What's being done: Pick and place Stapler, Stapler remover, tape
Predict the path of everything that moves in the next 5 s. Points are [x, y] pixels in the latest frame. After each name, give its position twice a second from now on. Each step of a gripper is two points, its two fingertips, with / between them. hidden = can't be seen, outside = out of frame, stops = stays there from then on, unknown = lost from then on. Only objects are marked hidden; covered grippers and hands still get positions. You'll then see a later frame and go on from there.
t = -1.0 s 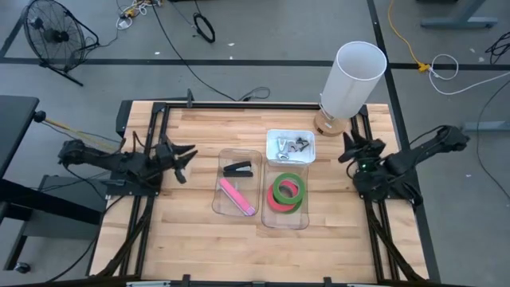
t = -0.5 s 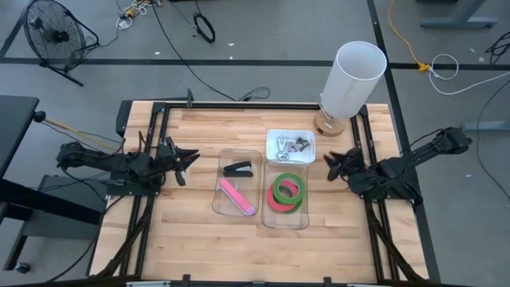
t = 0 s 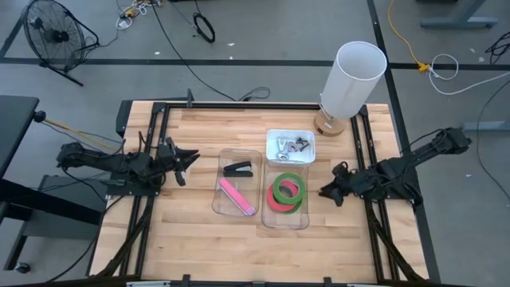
robot's left gripper: [199, 151]/[200, 154] [195, 147]/[196, 151] [193, 139]/[195, 142] [190, 132]/[192, 135] [190, 132]/[192, 134] [190, 132]/[192, 134] [190, 132]/[192, 134] [190, 132]/[192, 134] [190, 132]/[192, 134] [190, 132]/[192, 134] [193, 138]/[195, 141]
robot's right gripper: [319, 193]/[321, 188] [324, 173]/[321, 172] [329, 158]/[324, 158] [326, 158]/[324, 153] [323, 150]/[325, 144] [320, 154]/[323, 147] [318, 160]/[320, 152] [315, 177]/[314, 169] [314, 177]/[314, 169] [320, 172]/[320, 163] [321, 171]/[320, 163]

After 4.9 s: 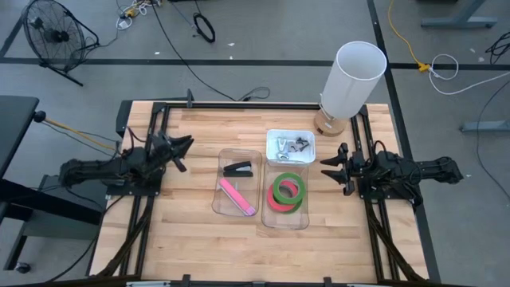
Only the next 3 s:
robot's left gripper: [192, 136]/[194, 139] [194, 142]/[196, 145] [200, 169]/[200, 173] stops

